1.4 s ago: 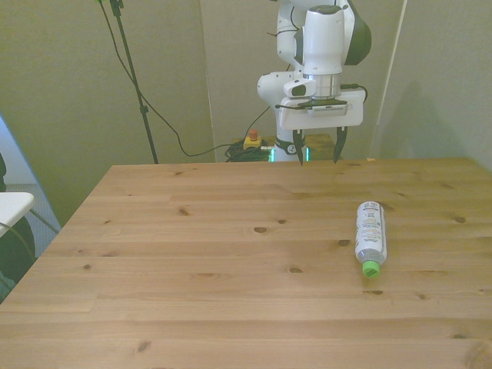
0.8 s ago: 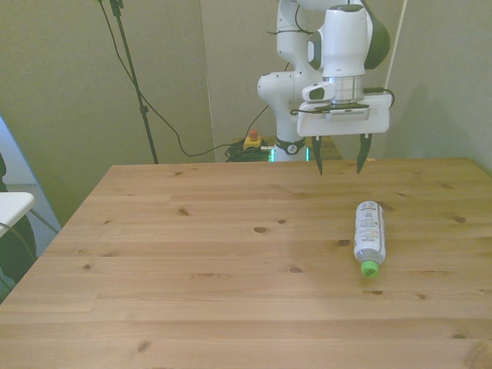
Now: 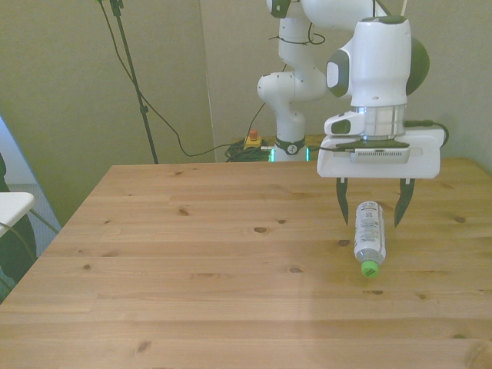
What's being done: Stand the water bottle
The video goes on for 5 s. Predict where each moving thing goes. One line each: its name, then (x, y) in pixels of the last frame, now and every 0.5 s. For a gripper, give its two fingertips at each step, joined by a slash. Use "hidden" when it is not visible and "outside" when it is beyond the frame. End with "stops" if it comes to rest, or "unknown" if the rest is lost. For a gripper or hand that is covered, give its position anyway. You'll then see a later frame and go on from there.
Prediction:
water bottle with green cap: (370, 236) (370, 236) (370, 236) (370, 236) (371, 235) (358, 221) (329, 202) (286, 194) (277, 214) (288, 248) (289, 284)
robot gripper: (347, 225)/(395, 227) (348, 259)/(396, 265) (347, 273)/(395, 281) (353, 274)/(384, 280) (357, 275)/(378, 279) (342, 238)/(364, 243) (309, 194)/(331, 202) (265, 165)/(285, 175) (257, 179)/(276, 191) (267, 212)/(290, 225) (268, 250)/(291, 267)

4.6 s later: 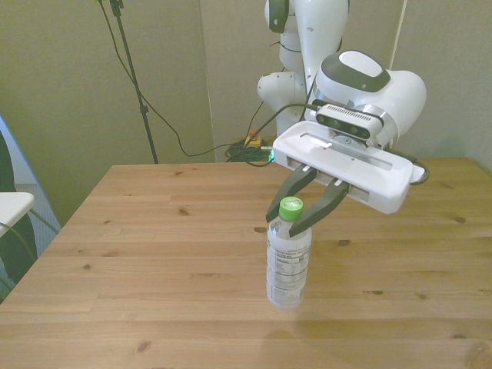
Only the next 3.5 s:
water bottle with green cap: (288, 258) (289, 291) (284, 313) (281, 314) stops
robot gripper: (268, 222)/(291, 236) (268, 257)/(291, 274) (263, 281)/(286, 301) (260, 283)/(283, 304) (264, 272)/(294, 295) (277, 248)/(317, 273) (296, 217)/(339, 238) (322, 175)/(359, 184)

